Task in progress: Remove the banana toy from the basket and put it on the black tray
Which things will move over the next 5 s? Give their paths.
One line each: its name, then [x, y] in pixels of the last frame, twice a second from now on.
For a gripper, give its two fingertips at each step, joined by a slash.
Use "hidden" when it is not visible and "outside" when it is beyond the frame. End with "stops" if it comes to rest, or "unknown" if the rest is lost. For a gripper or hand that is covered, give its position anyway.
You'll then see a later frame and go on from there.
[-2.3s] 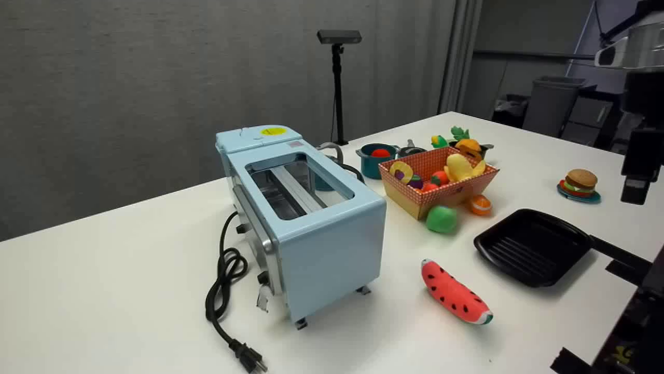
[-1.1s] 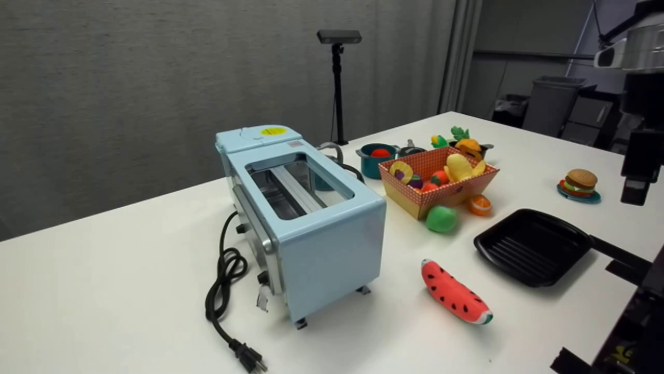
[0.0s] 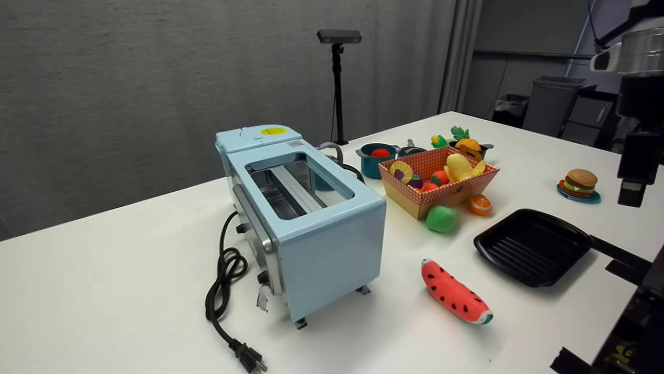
gripper: [643, 182]/[630, 203] [609, 175]/[592, 193] [553, 163]/[534, 179] [510, 157]/[491, 170] [482, 150]/[463, 162] [474, 149]/[455, 160] [474, 157]/[454, 167] [468, 160]/[449, 170] [468, 147]/[449, 154] [475, 143]/[455, 150] [471, 158]/[451, 165]

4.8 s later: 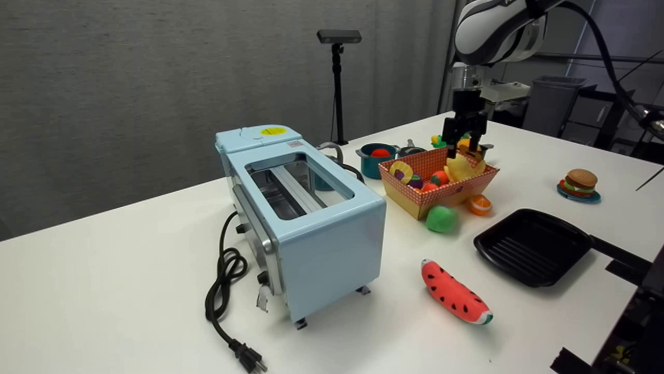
yellow plush banana toy: [463, 169] [461, 170] [459, 171] [456, 173] [454, 174] [450, 175] stops
gripper: [473, 152]/[453, 158] [465, 166]/[446, 174] [460, 165]/[442, 172] [462, 165]/[444, 172] [459, 169]/[449, 173] [453, 168]/[452, 168] [451, 165]/[451, 165] [456, 164]/[448, 166] [458, 169]/[441, 175] [454, 169]/[438, 175] [453, 173]/[439, 179]

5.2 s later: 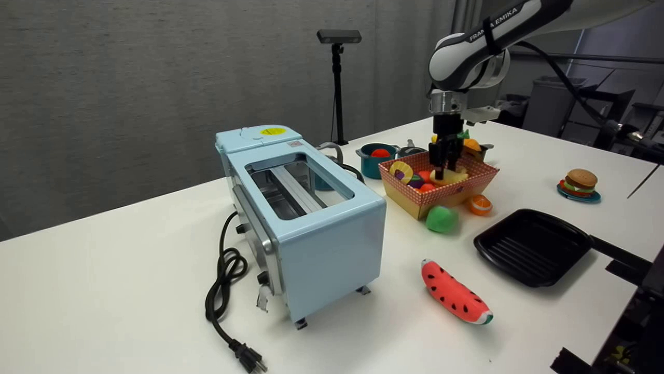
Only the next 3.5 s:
yellow plush banana toy: [449, 178] [448, 168] [454, 151] [478, 139] [519, 152] [556, 176] [575, 189] [570, 204]
gripper: [452, 175]/[441, 179] [446, 168]/[444, 169] [449, 147]/[448, 148] [474, 130]/[473, 130] [513, 143]/[511, 143] [547, 168]/[546, 168] [569, 179]/[566, 180] [585, 180]/[575, 184]

